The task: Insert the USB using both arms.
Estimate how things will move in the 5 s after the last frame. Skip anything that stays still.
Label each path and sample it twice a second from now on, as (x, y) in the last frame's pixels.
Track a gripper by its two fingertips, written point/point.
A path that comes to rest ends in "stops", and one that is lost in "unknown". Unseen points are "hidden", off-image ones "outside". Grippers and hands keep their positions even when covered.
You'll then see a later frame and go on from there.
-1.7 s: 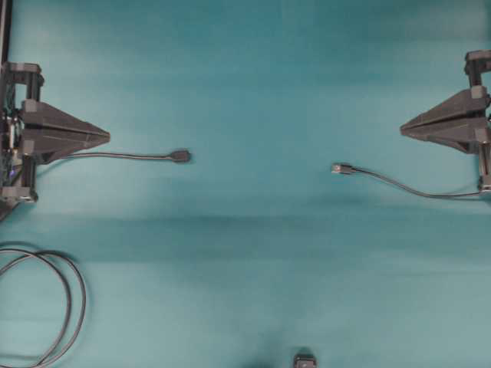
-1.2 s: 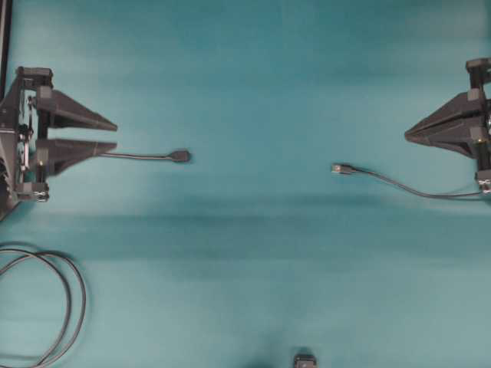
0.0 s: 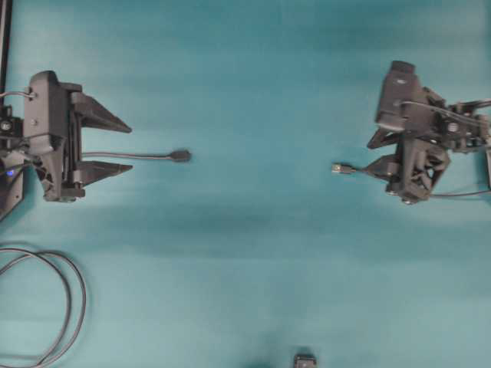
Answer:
silver-tipped male USB plug: (343, 169) (343, 169) (343, 169) (343, 169) (343, 169) (342, 170) (342, 173) (341, 179) (341, 184) (340, 188) (338, 187)
robot's left gripper: (129, 129)/(130, 176) (145, 135)/(145, 180) (154, 137)/(153, 181) (154, 137)/(154, 181) (155, 137)/(154, 181) (155, 137)/(155, 181) (168, 141)/(165, 183) (175, 147)/(172, 181) (173, 142)/(172, 175) (179, 142)/(177, 175) (179, 155)/(178, 166)
robot's right gripper: (360, 171)/(368, 140) (345, 178)/(353, 148) (344, 184)/(352, 155) (340, 181)/(347, 158) (334, 182)/(341, 158) (333, 184)/(336, 170) (335, 188)/(338, 174) (338, 191)/(341, 177) (336, 196)/(338, 184) stops

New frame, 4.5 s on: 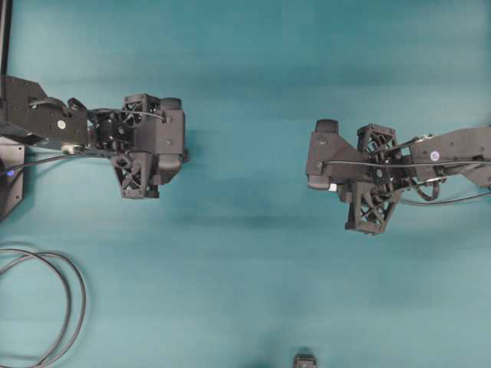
black female USB connector: (179, 156) (179, 160) hidden hidden (155, 159) (163, 182) (191, 176) (218, 169) (246, 163) (254, 155) (262, 148)
silver-tipped male USB plug: (340, 188) (338, 187) (337, 184) (334, 177) (346, 124) (345, 86) (339, 93) (333, 101) (328, 108) (313, 117) (298, 126)
robot's left gripper: (179, 142)/(177, 175) (179, 155)/(178, 166) (175, 164)/(173, 174) (169, 187)/(166, 199) (149, 158)/(152, 170) (159, 185)/(160, 193) (191, 207)/(189, 210) (221, 190)/(219, 190) (248, 169)/(246, 167) (262, 162)/(261, 160) (265, 155)/(265, 153)
robot's right gripper: (336, 196)/(338, 184) (335, 195)/(337, 183) (337, 191)/(339, 178) (334, 184)/(336, 170) (348, 135)/(350, 119) (349, 95)/(351, 78) (350, 103)/(351, 87) (342, 107)/(342, 93) (332, 116)/(330, 105) (310, 126)/(306, 116) (304, 132)/(300, 123)

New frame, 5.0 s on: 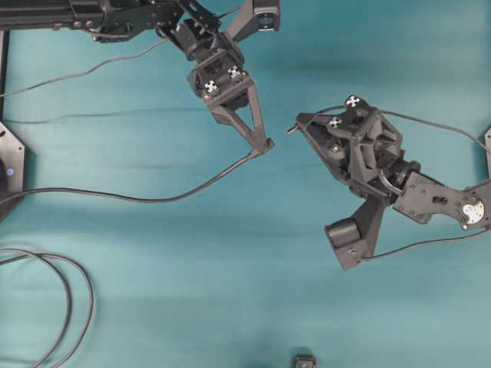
black female USB connector: (262, 148) (266, 147) (267, 146) (268, 146) (268, 145) (270, 144) (272, 143) (272, 143) (274, 138) (277, 133) (276, 134)
silver-tipped male USB plug: (298, 126) (291, 132) (289, 133) (289, 133) (289, 133) (290, 131) (288, 131) (286, 131) (289, 128) (294, 123) (294, 124)
robot's left gripper: (265, 155)/(265, 153) (267, 154)/(268, 153) (269, 153)/(270, 152) (270, 153)/(271, 152) (271, 152)/(272, 151) (274, 151)/(275, 150) (278, 146)/(280, 145) (280, 144)/(281, 144) (282, 141)/(283, 140) (284, 136)/(285, 135) (283, 141)/(284, 140)
robot's right gripper: (304, 132)/(300, 123) (297, 138)/(292, 129) (296, 139)/(291, 130) (295, 139)/(291, 130) (295, 140)/(290, 131) (293, 140)/(289, 132) (293, 140)/(289, 132) (284, 145)/(279, 136) (291, 137)/(287, 129) (295, 143)/(292, 116) (302, 132)/(307, 95)

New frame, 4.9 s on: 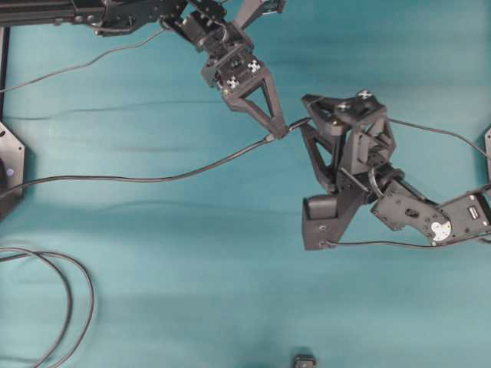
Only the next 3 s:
black female USB connector: (278, 134) (269, 131) (268, 144) (260, 144) (262, 146) (265, 150) (264, 154)
silver-tipped male USB plug: (295, 124) (286, 123) (284, 139) (276, 142) (277, 146) (280, 150) (279, 153)
robot's left gripper: (284, 140)/(285, 139) (275, 135)/(277, 138) (273, 146)/(275, 152) (264, 143)/(265, 152) (267, 146)/(266, 155) (271, 145)/(271, 164) (270, 132)/(271, 169)
robot's right gripper: (302, 135)/(303, 98) (312, 149)/(333, 99) (357, 114)/(393, 71) (367, 106)/(405, 67) (368, 106)/(406, 68) (369, 104)/(407, 66) (382, 97)/(420, 58)

